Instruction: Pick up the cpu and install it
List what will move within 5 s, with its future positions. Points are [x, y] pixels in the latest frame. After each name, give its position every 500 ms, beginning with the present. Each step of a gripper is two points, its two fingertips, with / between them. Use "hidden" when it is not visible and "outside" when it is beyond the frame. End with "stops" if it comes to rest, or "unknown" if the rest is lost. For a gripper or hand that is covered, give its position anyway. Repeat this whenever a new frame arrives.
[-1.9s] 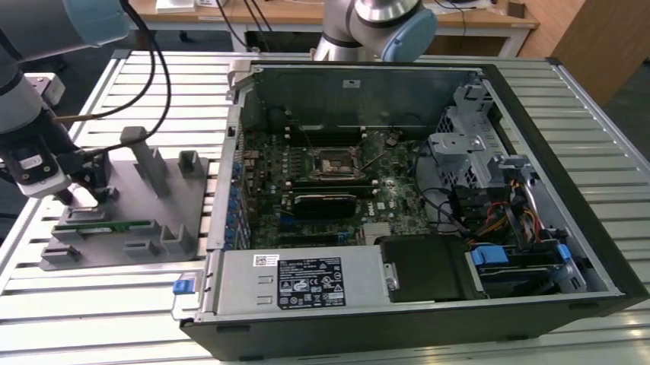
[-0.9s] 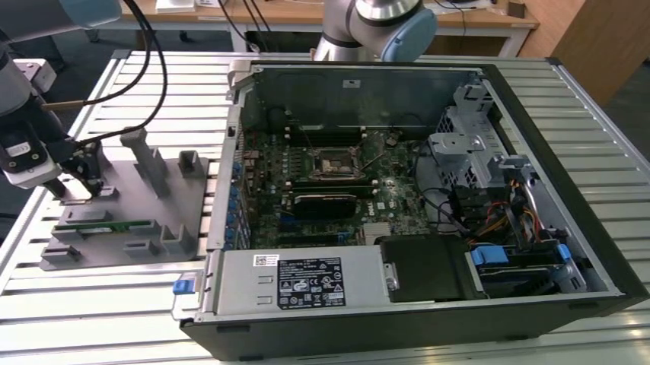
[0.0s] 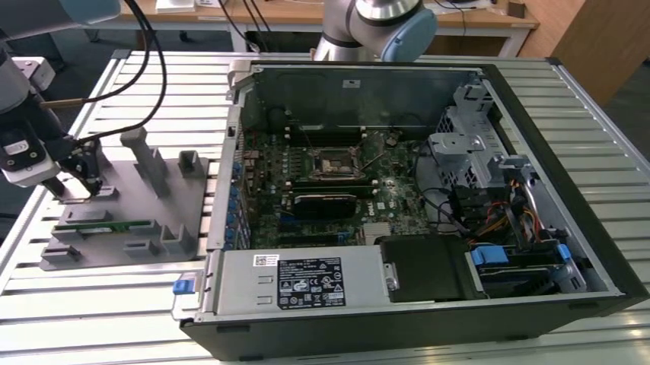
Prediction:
silver CPU chip: [76, 190] [74, 188] [73, 186] [72, 186] [71, 184] [70, 183] [69, 182] [68, 181] stops

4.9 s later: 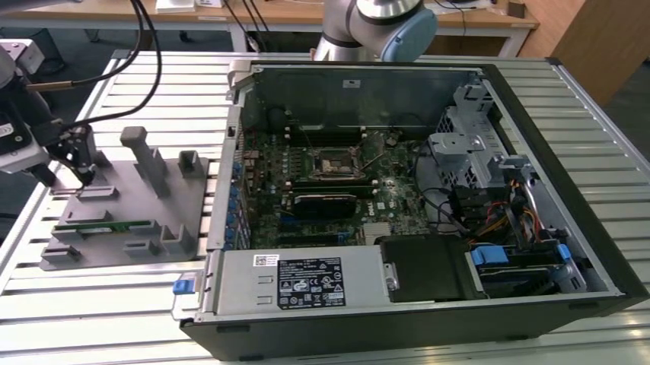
silver CPU chip: [65, 179] [64, 178] [63, 177] [62, 176] [61, 175] [60, 173] [58, 171] [57, 169] [55, 167] stops
gripper: [90, 187]/[59, 189] [89, 186]/[58, 188] [88, 185]/[57, 187] [87, 184]/[56, 186] [87, 183]/[55, 185] [85, 182]/[54, 183] [84, 179]/[52, 181] [82, 178]/[50, 180] [81, 176]/[49, 178] [79, 174]/[47, 176] [78, 172]/[45, 174]

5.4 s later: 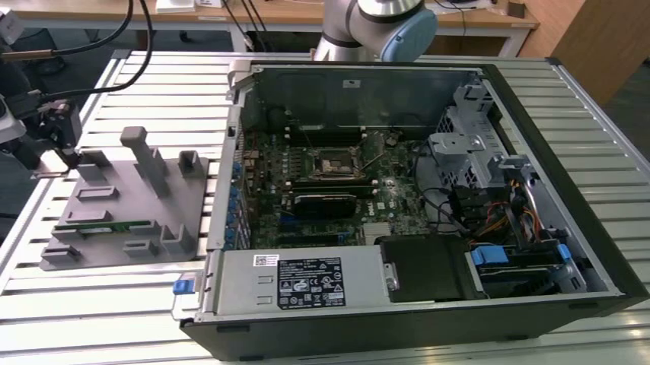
silver CPU chip: [50, 163] [48, 161] [47, 159] [45, 157] [42, 153] [38, 150] [35, 146] [31, 144] [29, 140] [25, 136] [21, 132]
gripper: [77, 171]/[44, 172] [75, 169]/[42, 171] [74, 167]/[40, 168] [72, 164]/[38, 166] [69, 161]/[35, 163] [66, 158]/[32, 159] [64, 154]/[29, 156] [61, 151]/[26, 153] [59, 148]/[23, 149] [56, 144]/[20, 146] [52, 140]/[15, 141]

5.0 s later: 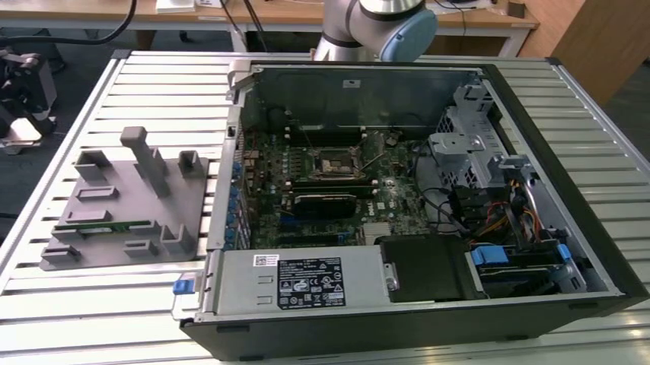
silver CPU chip: [21, 132] [17, 126] [12, 121] [9, 115] [6, 109] [2, 103] [0, 98] stops
gripper: [52, 140]/[15, 141] [49, 135]/[11, 137] [45, 131]/[7, 132] [41, 125]/[2, 126] [36, 119]/outside [31, 112]/outside [26, 105]/outside [26, 104]/outside [29, 104]/outside [33, 104]/outside [35, 104]/outside

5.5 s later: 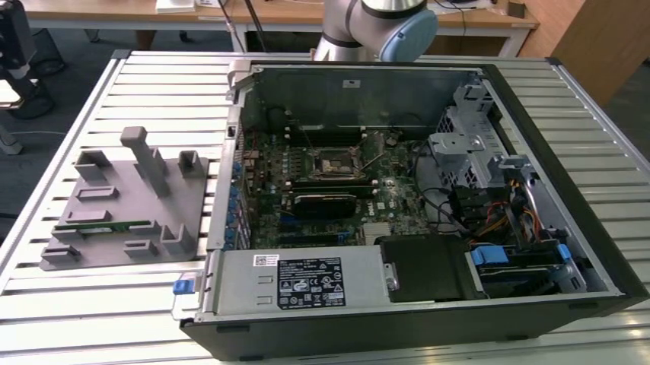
silver CPU chip: [2, 94] [6, 95] [9, 95] [13, 95] [16, 95] [20, 96] [23, 96] [28, 96] [35, 96] [39, 97] [44, 97]
gripper: [35, 104]/outside [38, 105]/outside [42, 105]/[1, 106] [46, 105]/[5, 106] [50, 106]/[10, 107] [54, 106]/[14, 107] [58, 106]/[18, 107] [62, 106]/[22, 107] [67, 106]/[27, 107] [72, 107]/[32, 108] [77, 107]/[38, 108]

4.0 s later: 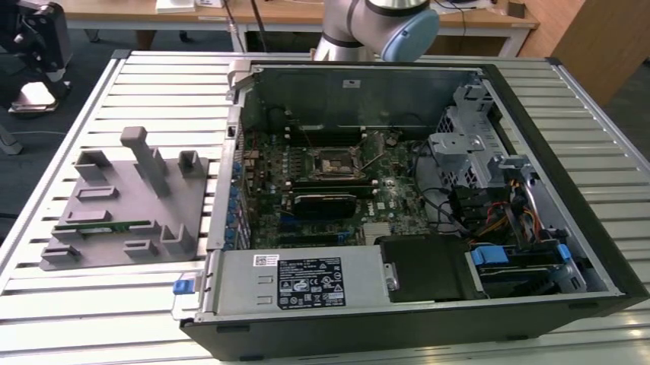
silver CPU chip: [35, 96] [39, 97] [44, 97] [51, 97] [59, 98] [68, 98] [76, 98] [83, 98] [90, 98] [96, 98] [103, 99]
gripper: [67, 106]/[27, 107] [72, 107]/[32, 108] [77, 107]/[38, 108] [83, 107]/[44, 108] [90, 107]/[51, 108] [99, 107]/[60, 108] [106, 108]/[68, 109] [113, 108]/[74, 109] [119, 108]/[81, 109] [125, 108]/[86, 109] [130, 109]/[92, 110]

